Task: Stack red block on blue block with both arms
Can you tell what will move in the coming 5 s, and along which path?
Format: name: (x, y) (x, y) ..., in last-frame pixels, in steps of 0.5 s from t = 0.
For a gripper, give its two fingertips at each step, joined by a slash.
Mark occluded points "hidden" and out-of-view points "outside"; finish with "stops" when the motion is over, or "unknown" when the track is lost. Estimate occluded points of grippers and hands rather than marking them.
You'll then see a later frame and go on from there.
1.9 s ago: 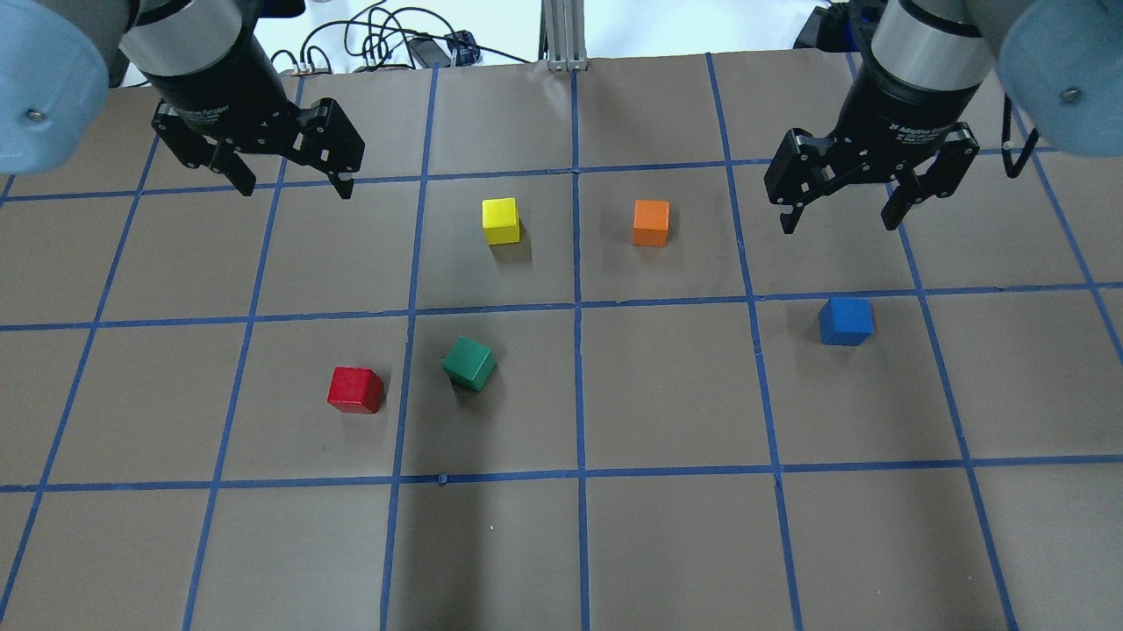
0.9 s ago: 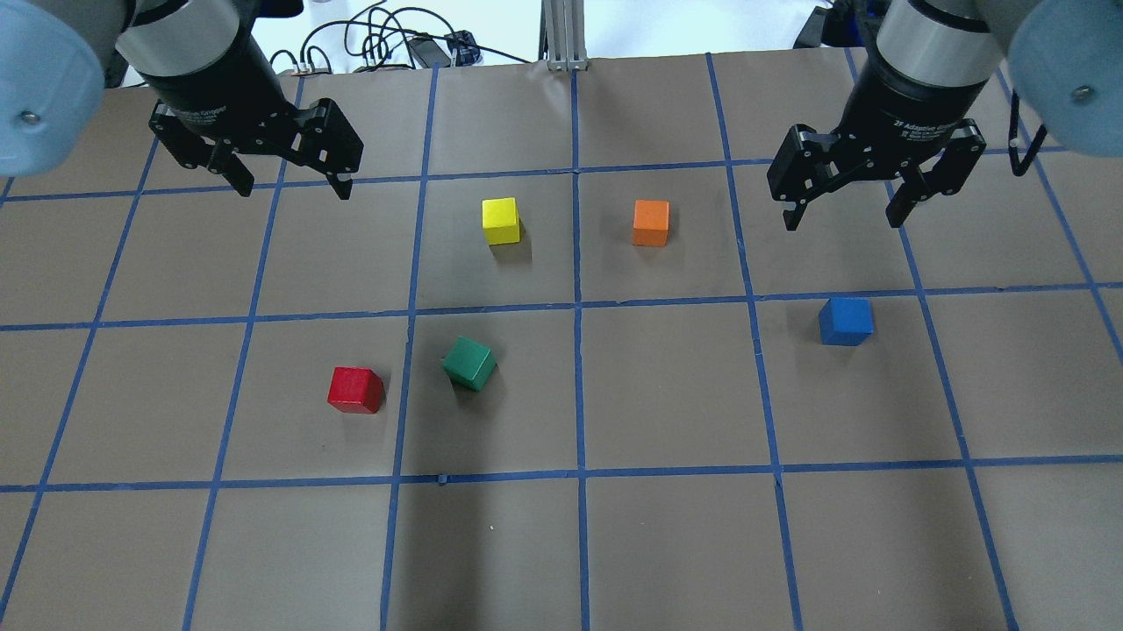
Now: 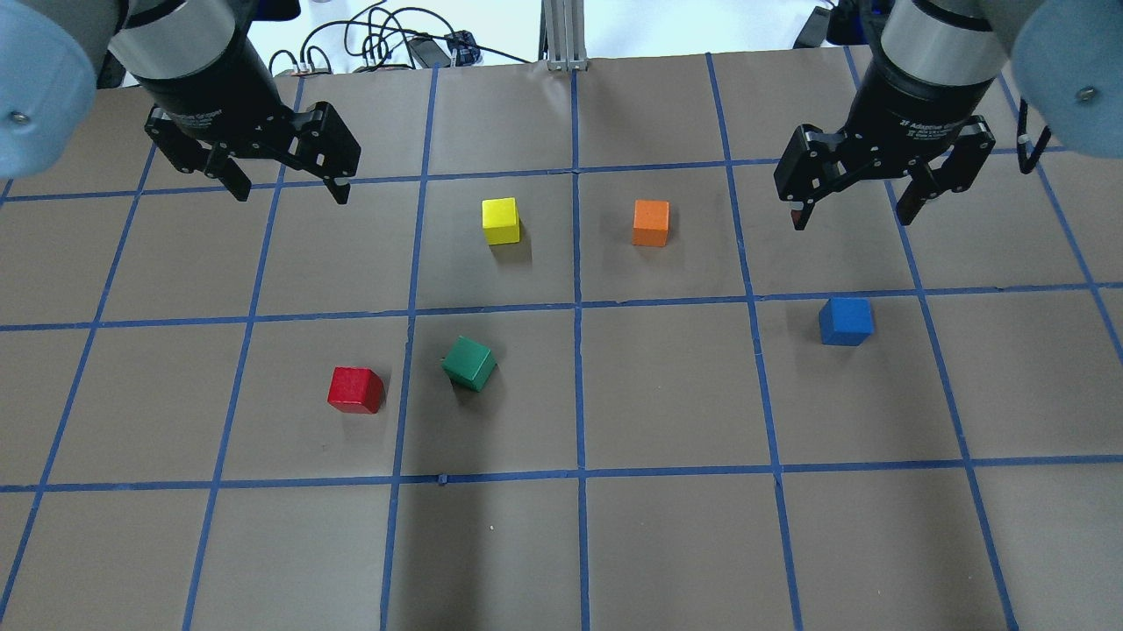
red block: (354, 389) (354, 389) (354, 389) (354, 388) (354, 386) (354, 384) (376, 370) (444, 333) (512, 295) (548, 285) (564, 292)
robot's left gripper: (250, 193)/(341, 195) (250, 202)/(342, 203) (256, 261)/(336, 262) (275, 338)/(341, 340) (315, 390)/(374, 393) (334, 388)/(381, 393) (345, 366)/(379, 369) (394, 295)/(432, 294) (490, 275)/(528, 271) (545, 276)/(581, 272) (556, 293)/(591, 291)

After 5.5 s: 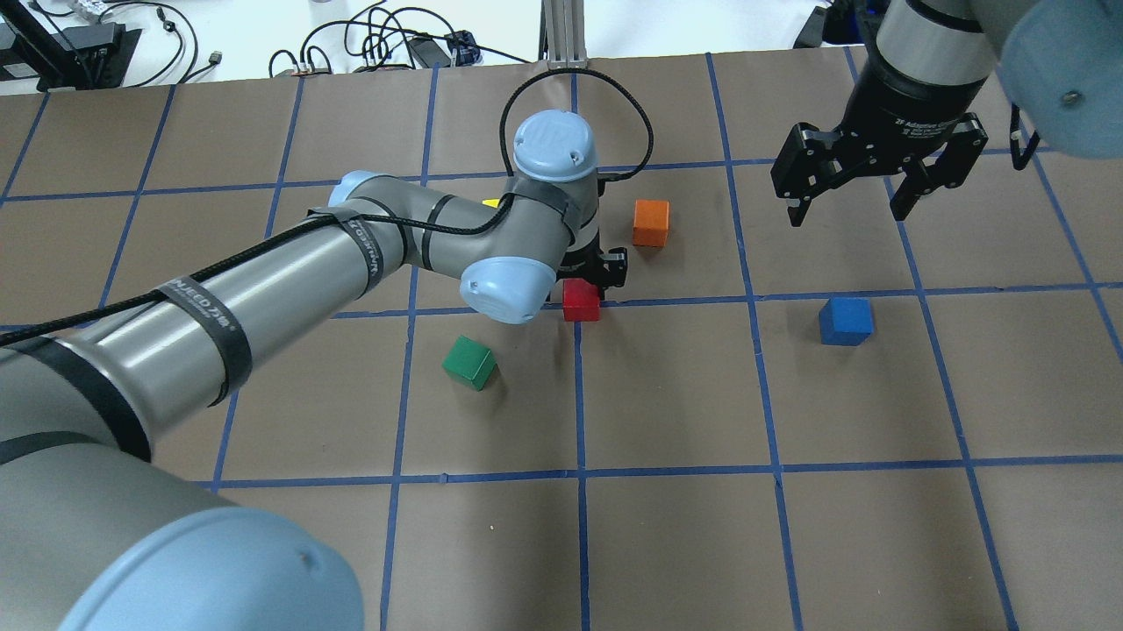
red block: (581, 300) (574, 296) (574, 296) (574, 296) (574, 296) (574, 296) (574, 296) (572, 296) (580, 285) (642, 220) (756, 190)
robot's left gripper: (531, 285)/(586, 283) (426, 219)/(499, 218) (298, 165)/(387, 163) (214, 183)/(311, 177) (218, 205)/(311, 198) stops
robot's right gripper: (796, 219)/(891, 214) (793, 224)/(886, 220) (765, 202)/(853, 196) (657, 201)/(734, 193) (580, 238)/(648, 231) (548, 278)/(612, 271) (544, 298)/(606, 292) (544, 301)/(598, 297) (553, 294)/(590, 291) (607, 225)/(647, 225) (733, 189)/(777, 194)

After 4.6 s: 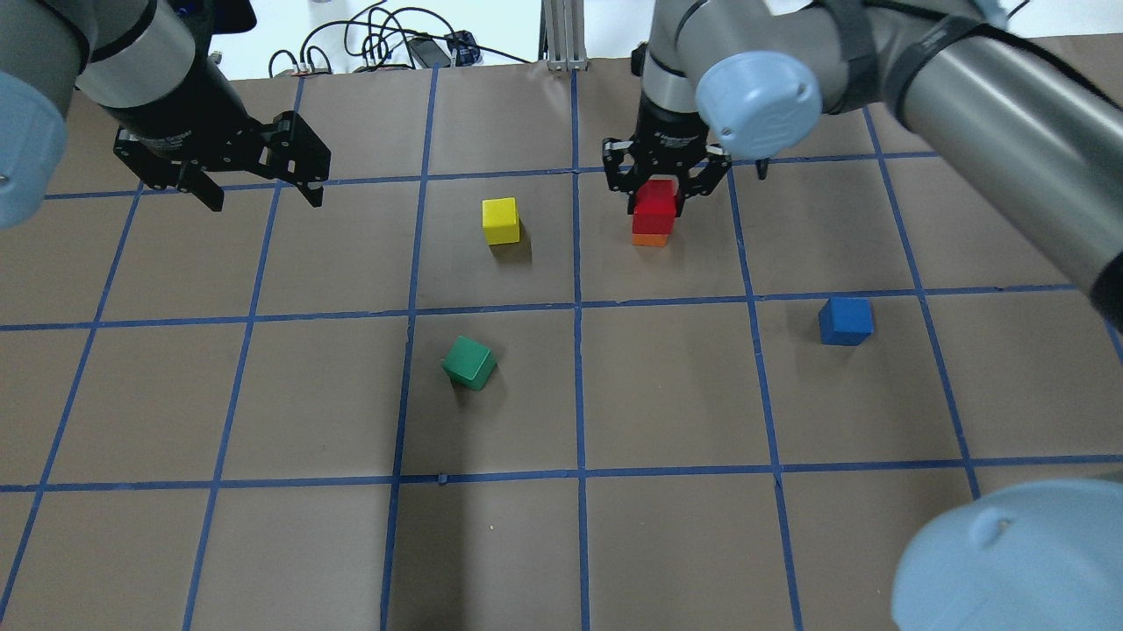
red block: (654, 207) (782, 195) (866, 227) (877, 256) (870, 270) (866, 283) (862, 300) stops
robot's right gripper: (633, 210)/(674, 212) (759, 190)/(803, 195) (857, 229)/(900, 231) (854, 265)/(896, 266) (847, 276)/(887, 277) (846, 287)/(887, 289) (843, 299)/(883, 301) (843, 298)/(883, 299) (838, 296)/(893, 298) (843, 271)/(916, 272) (870, 194)/(956, 195)

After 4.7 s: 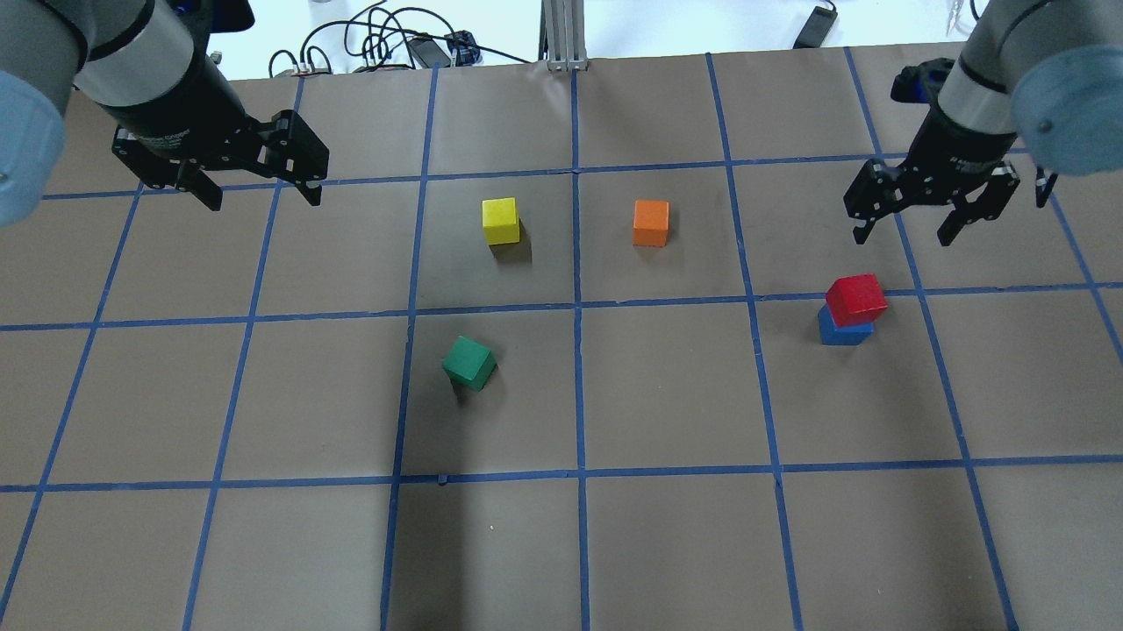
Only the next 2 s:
robot's right gripper: (860, 237)/(938, 239) (842, 172)/(933, 173) (780, 182)/(873, 182) (782, 218)/(878, 217) (787, 226)/(884, 225)

